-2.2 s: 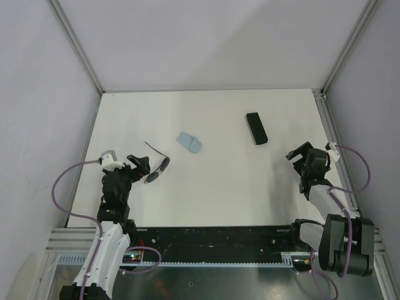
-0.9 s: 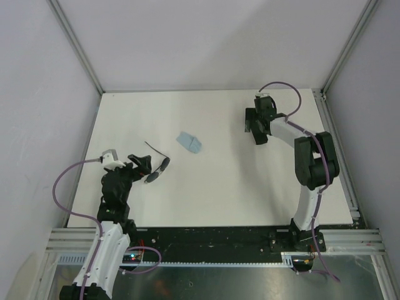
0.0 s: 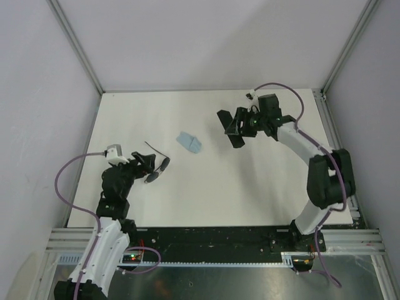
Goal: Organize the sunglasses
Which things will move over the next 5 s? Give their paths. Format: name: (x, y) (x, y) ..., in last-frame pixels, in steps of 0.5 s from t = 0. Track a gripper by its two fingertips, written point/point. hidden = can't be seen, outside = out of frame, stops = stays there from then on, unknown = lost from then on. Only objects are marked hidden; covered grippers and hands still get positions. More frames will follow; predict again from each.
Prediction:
black glasses case: (231, 129) (214, 124) (220, 127) (219, 127) (217, 128) (216, 129) (215, 131) (213, 135) (209, 139) (206, 140) (200, 150)
robot's left gripper: (138, 159)/(153, 155) (178, 136)/(190, 131) (197, 112)/(205, 107) (204, 119)/(211, 113) (212, 132)/(217, 124) (214, 129)/(217, 125) (210, 130)/(213, 125) (207, 138)/(211, 132) (204, 141)/(210, 135) (202, 125)/(212, 123) (193, 143)/(204, 146)
robot's right gripper: (227, 132)/(235, 134) (213, 127)/(215, 131) (219, 126)/(218, 133) (217, 128)/(217, 135) (216, 129)/(215, 136) (215, 130)/(215, 136) (214, 131)/(217, 134) (212, 137)/(226, 139) (221, 146)/(237, 143) (225, 149)/(241, 145) (233, 147)/(249, 147)

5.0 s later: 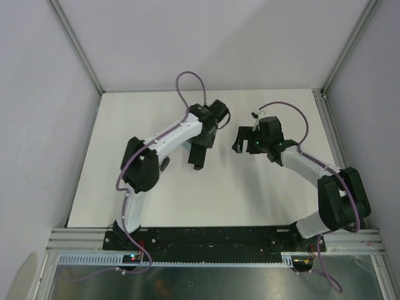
black glasses case: (199, 151) (199, 167) (199, 167) (199, 167) (199, 167) (203, 169) (209, 171) (212, 172) (211, 175) stops
robot's left gripper: (193, 144)/(204, 147) (203, 153)/(218, 161) (191, 146)/(209, 149) (146, 144)/(162, 136) (136, 147)/(150, 137) (139, 146)/(153, 138) (159, 155)/(173, 149) (169, 160)/(183, 154) (170, 159)/(184, 154) (177, 163)/(191, 158) (172, 159)/(186, 153)
robot's right gripper: (233, 147)/(250, 147) (243, 145)/(259, 148) (241, 145)/(258, 149) (194, 157)/(215, 158) (187, 162)/(206, 162) (199, 169)/(210, 169) (202, 165)/(213, 165) (204, 172)/(219, 172) (206, 173)/(218, 173) (204, 173)/(219, 173) (196, 174)/(216, 171)

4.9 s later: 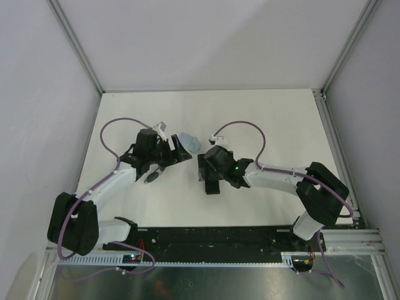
black glasses case: (212, 176) (212, 176) (212, 174) (212, 174) (212, 173) (213, 173) (216, 170) stops
robot's left gripper: (176, 161)/(190, 156) (164, 156)/(178, 149) (166, 158)/(179, 151) (174, 164)/(187, 159) (191, 170)/(204, 167) (202, 169)/(207, 168) (204, 166)/(207, 166) (203, 164)/(206, 163) (205, 163)/(208, 162) stops
robot's right gripper: (200, 174)/(219, 171) (201, 181)/(219, 176) (207, 177)/(215, 175) (209, 175)/(216, 174) (220, 170)/(221, 170) (225, 173)/(225, 173) (229, 175)/(229, 175) (227, 173)/(227, 173) (229, 172)/(234, 172) (228, 161)/(228, 161) (229, 173)/(229, 173)

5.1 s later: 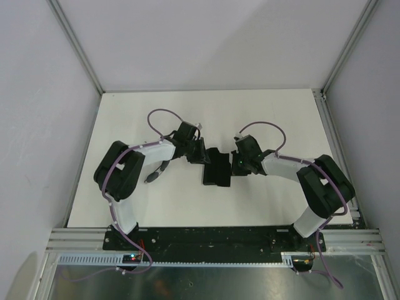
black glasses case: (217, 167) (217, 167) (217, 166) (219, 163) (228, 156) (238, 149) stops
light blue cleaning cloth: hidden hidden (189, 142) (192, 141) (195, 145) (198, 155) (199, 161) stops
robot's left gripper: (207, 163)/(210, 162) (204, 158)/(215, 156) (186, 142)/(196, 138) (186, 141)/(191, 139) (190, 139)/(190, 139) (194, 158)/(194, 158) (190, 153)/(192, 153) (174, 167)/(183, 165) (175, 169)/(183, 167) (179, 165)/(187, 163) (178, 164)/(183, 162)
robot's right gripper: (230, 174)/(230, 174) (232, 172)/(232, 172) (231, 165)/(231, 165) (223, 169)/(223, 169) (234, 155)/(234, 155) (247, 143)/(248, 143) (229, 148)/(231, 147) (219, 159)/(222, 158) (211, 166)/(216, 165) (211, 163)/(214, 163) (210, 163)/(210, 163)

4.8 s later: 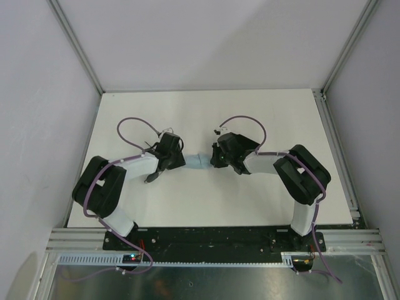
robot's left gripper: (178, 164)/(184, 162) (183, 162)/(185, 161) (185, 163)/(185, 163) (186, 167)/(186, 167) (183, 174)/(186, 173) (184, 173)/(188, 172) (186, 171)/(188, 170) (188, 169)/(188, 169) (184, 167)/(184, 167) (185, 166)/(185, 166) (183, 172)/(183, 172)
robot's right gripper: (211, 162)/(211, 162) (209, 165)/(209, 165) (210, 165)/(211, 165) (209, 166)/(214, 165) (207, 165)/(213, 164) (209, 165)/(210, 164) (207, 166)/(208, 166) (204, 168)/(208, 167) (209, 167)/(214, 166) (208, 169)/(213, 168) (205, 170)/(209, 168)

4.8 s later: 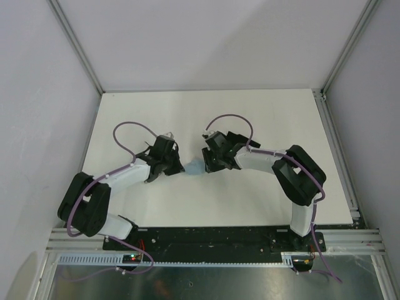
light blue cleaning cloth: (194, 166) (194, 166) (194, 166) (196, 166) (196, 162) (197, 147) (201, 153) (205, 173) (209, 190) (209, 178) (210, 178)
robot's left gripper: (184, 170)/(184, 170) (183, 172)/(183, 172) (183, 172)/(183, 172) (185, 164)/(185, 164) (187, 155)/(187, 155) (191, 138)/(191, 138) (189, 148)/(189, 148) (196, 165)/(196, 165) (198, 184)/(198, 184) (195, 170)/(195, 170) (200, 167)/(200, 167)
robot's right gripper: (206, 170)/(211, 169) (206, 169)/(208, 168) (207, 169)/(208, 169) (208, 168)/(209, 168) (211, 160)/(211, 160) (212, 136)/(212, 136) (216, 148)/(216, 148) (214, 167)/(214, 167) (217, 182)/(217, 182) (224, 169)/(224, 169) (226, 169)/(226, 169)

